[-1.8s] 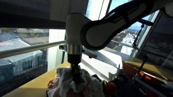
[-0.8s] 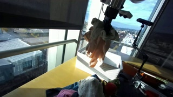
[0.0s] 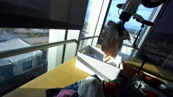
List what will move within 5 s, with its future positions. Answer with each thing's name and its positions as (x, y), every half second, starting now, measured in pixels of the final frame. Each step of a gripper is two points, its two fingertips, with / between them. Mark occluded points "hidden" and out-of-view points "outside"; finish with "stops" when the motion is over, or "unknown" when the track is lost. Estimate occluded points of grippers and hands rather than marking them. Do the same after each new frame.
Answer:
peach and white garment: (114, 40) (109, 54) (108, 57) (106, 60) (110, 62) hidden hidden hidden (109, 61) (108, 61) (108, 61)
white towel: (91, 88) (91, 88) (91, 88) (91, 88) (91, 88) (90, 89) (89, 90) (87, 89) (86, 86) (87, 72) (99, 47)
pink and navy garment: (71, 93) (71, 93) (71, 93) (71, 93) (71, 93) (70, 93) (68, 93) (66, 93) (66, 91) (70, 78) (84, 51)
gripper: (115, 35)/(115, 35) (109, 50)/(109, 51) (107, 51)/(108, 54) (106, 41)/(108, 48) (96, 59)/(101, 73) (81, 83)/outside (75, 90)/outside (74, 93)/outside (75, 89)/(75, 89) (79, 69)/(79, 69) (91, 42)/(91, 42)

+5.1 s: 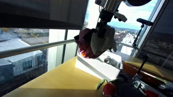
white towel: (103, 40) (108, 48) (107, 54) (101, 56) (101, 56) (101, 56) (101, 56) (101, 56) hidden hidden hidden
pink and navy garment: (88, 44) (94, 49) (96, 52) (91, 55) (90, 55) (90, 56) hidden hidden hidden (90, 56) (90, 56)
red plush radish with green leaves: (109, 88) (109, 88) (109, 88) (109, 88) (109, 88) (109, 88) (109, 88) (109, 88) (110, 88) (110, 89) (107, 83)
gripper: (96, 38)/(96, 38) (107, 42)/(107, 42) (103, 50)/(103, 50) (95, 52)/(95, 54) (94, 42)/(94, 47) (90, 48)/(94, 56) (90, 72)/(98, 81) (94, 74)/(104, 80) (97, 78)/(109, 83) (102, 83)/(114, 88) (106, 87)/(114, 90)

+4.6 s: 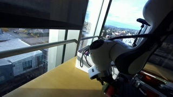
red plush radish with green leaves: (110, 89) (107, 82) (103, 75) (103, 61) (109, 48) (110, 55) (109, 61) hidden hidden hidden hidden
gripper: (103, 84)/(115, 89) (107, 87)/(113, 90) (103, 82)/(105, 83) (101, 59)/(103, 60) (109, 44)/(111, 45) (110, 57)/(112, 58) (108, 60)/(113, 63) (107, 53)/(115, 58) (100, 46)/(110, 54) (94, 44)/(105, 53) (94, 44)/(105, 53)

